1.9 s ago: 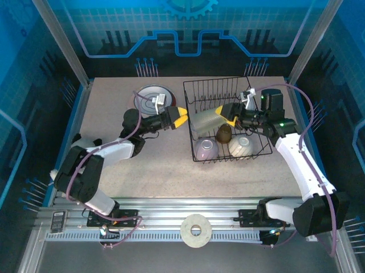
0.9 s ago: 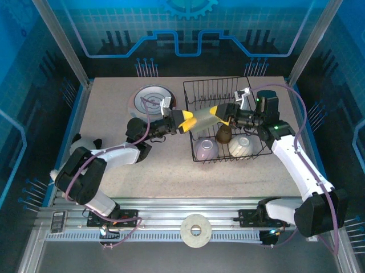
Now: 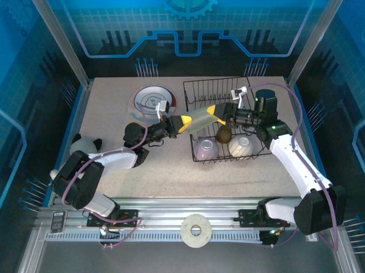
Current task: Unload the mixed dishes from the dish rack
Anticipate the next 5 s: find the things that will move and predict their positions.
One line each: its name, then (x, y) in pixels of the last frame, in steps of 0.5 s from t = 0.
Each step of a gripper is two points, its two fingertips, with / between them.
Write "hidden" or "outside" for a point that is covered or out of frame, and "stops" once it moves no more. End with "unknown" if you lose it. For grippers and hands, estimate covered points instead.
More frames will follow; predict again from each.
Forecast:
pale green translucent tumbler: (200, 119) (196, 122) (172, 124) (153, 129) hidden (160, 119) (168, 120) stops
robot's left gripper: (191, 119)/(191, 119) (187, 121)/(187, 121) (167, 125)/(167, 125) (149, 132)/(150, 132) (152, 128)/(152, 128) (164, 123)/(165, 123) (174, 122)/(174, 122) (175, 122)/(175, 122) (170, 121)/(181, 125) (169, 109)/(188, 115) (159, 107)/(179, 113)
robot's right gripper: (209, 111)/(213, 115) (208, 111)/(216, 117) (217, 113)/(231, 115) (211, 132)/(227, 132) (210, 134)/(228, 132) (210, 134)/(228, 131) (209, 135)/(228, 131) (209, 135)/(228, 131) (208, 136)/(228, 131) (209, 136)/(229, 132) (211, 136)/(231, 132)

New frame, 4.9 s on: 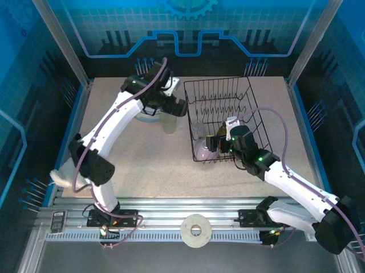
amber cup: (224, 134) (224, 134) (224, 134) (224, 134) (224, 134) (224, 134) (224, 134) (222, 130) (221, 125) (211, 128) (205, 129)
robot's left gripper: (163, 105)/(183, 111) (142, 124)/(161, 131) (137, 142)/(153, 152) (141, 147)/(155, 157) (148, 150)/(160, 161) (148, 150)/(160, 161) (149, 150)/(160, 161) (149, 150)/(161, 161) (150, 150)/(162, 160) (152, 149)/(164, 156) (163, 143)/(174, 145)
robot's right gripper: (210, 136)/(230, 132) (215, 134)/(236, 131) (221, 134)/(242, 134) (222, 130)/(240, 130) (219, 130)/(235, 130) (218, 130)/(233, 130) (218, 130)/(231, 131) (219, 129)/(229, 130) (220, 120)/(231, 121) (213, 123)/(220, 125) (209, 125)/(212, 127)

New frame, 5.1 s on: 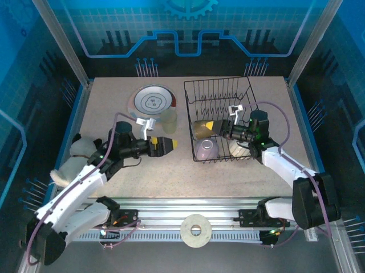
amber cup: (204, 129) (203, 129) (203, 129) (203, 127) (203, 126) (203, 126) (192, 126) (160, 124) (141, 127) (142, 125) (144, 125)
robot's left gripper: (166, 142)/(176, 143) (180, 128)/(189, 126) (193, 123)/(199, 120) (197, 122)/(201, 118) (200, 124)/(200, 122) (201, 124)/(202, 123) (195, 119)/(195, 119) (162, 111)/(163, 111) (145, 127)/(146, 127) (149, 124)/(149, 124) (151, 123)/(152, 123)
robot's right gripper: (208, 125)/(211, 127) (207, 125)/(209, 127) (207, 124)/(209, 126) (207, 123)/(208, 125) (207, 123)/(208, 124) (207, 123)/(209, 125) (207, 124)/(210, 126) (206, 125)/(211, 127) (203, 130)/(209, 131) stops

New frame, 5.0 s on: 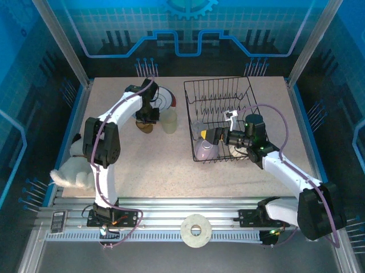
amber cup: (144, 125) (144, 126) (144, 126) (144, 126) (144, 126) (144, 126) (145, 126) (148, 126) (153, 125) stops
robot's left gripper: (151, 123)/(152, 123) (150, 124)/(153, 124) (149, 124)/(155, 123) (146, 118)/(153, 118) (127, 120)/(129, 119) (128, 130)/(128, 129) (131, 127)/(131, 127) (136, 125)/(137, 125) (142, 125)/(142, 125) (128, 124)/(140, 117) (130, 138)/(145, 134)
robot's right gripper: (202, 133)/(211, 132) (202, 133)/(211, 132) (199, 135)/(208, 133) (199, 136)/(208, 133) (198, 137)/(208, 134) (198, 137)/(207, 134) (198, 137)/(207, 134) (197, 137)/(207, 133) (197, 138)/(208, 134) (202, 133)/(217, 129) (202, 129)/(221, 125)

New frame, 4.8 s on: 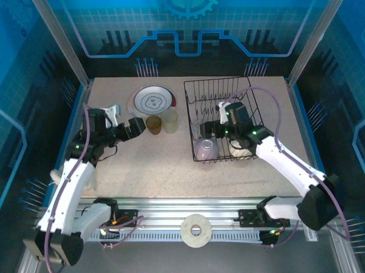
small clear glass: (198, 130) (198, 130) (198, 130) (200, 129) (203, 128) (203, 127) (204, 127) (204, 127) (204, 127) (204, 127) (206, 125)
robot's left gripper: (128, 130)/(144, 124) (131, 144)/(146, 141) (132, 145)/(146, 143) (133, 145)/(147, 143) (133, 146)/(147, 143) (134, 146)/(148, 144) (138, 146)/(150, 145) stops
robot's right gripper: (203, 127)/(222, 123) (199, 131)/(218, 125) (195, 129)/(213, 124) (195, 127)/(213, 123) (208, 123)/(226, 122) (208, 122)/(227, 121) (202, 121)/(221, 120) (202, 124)/(217, 123) stops

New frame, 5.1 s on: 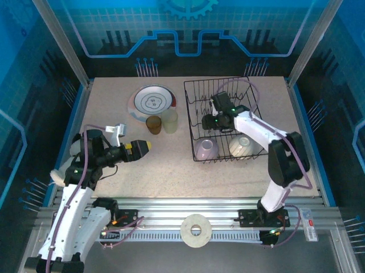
small clear glass: (207, 125) (218, 121) (216, 125) (212, 125) (210, 124) (209, 123) (209, 123) (208, 122) (205, 119) (200, 114) (175, 119)
robot's left gripper: (138, 146)/(150, 145) (141, 146)/(152, 144) (158, 147)/(167, 143) (177, 137)/(185, 133) (194, 125)/(201, 120) (204, 120)/(209, 115) (205, 118)/(206, 115) (205, 117)/(205, 117) (206, 118)/(206, 118) (195, 111)/(195, 111) (172, 119)/(172, 119)
robot's right gripper: (206, 124)/(217, 124) (220, 120)/(229, 123) (218, 125)/(222, 129) (216, 122)/(219, 126) (214, 121)/(215, 126) (213, 121)/(214, 126) (212, 120)/(213, 123) (212, 119)/(212, 122) (210, 119)/(210, 126) (210, 120)/(211, 127) (205, 125)/(211, 129)

